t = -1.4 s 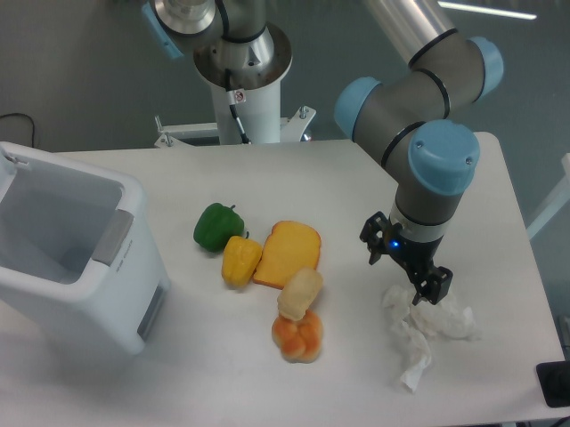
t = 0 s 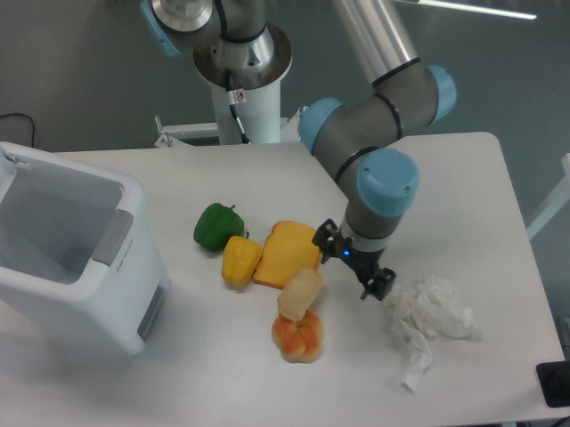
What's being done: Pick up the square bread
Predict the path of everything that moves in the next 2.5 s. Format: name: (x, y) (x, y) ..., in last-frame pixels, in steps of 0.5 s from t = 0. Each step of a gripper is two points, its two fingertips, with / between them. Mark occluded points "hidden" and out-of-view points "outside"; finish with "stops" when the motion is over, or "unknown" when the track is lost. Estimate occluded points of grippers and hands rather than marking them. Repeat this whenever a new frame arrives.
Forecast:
small pale square bread: (300, 293) (300, 293) (303, 294) (316, 302) (330, 309) (343, 311)
black robot gripper: (343, 265)/(363, 279) (309, 268)/(329, 281) (304, 275)/(324, 287) (319, 282)/(337, 291) (334, 289)/(350, 296) (346, 292)/(362, 298)

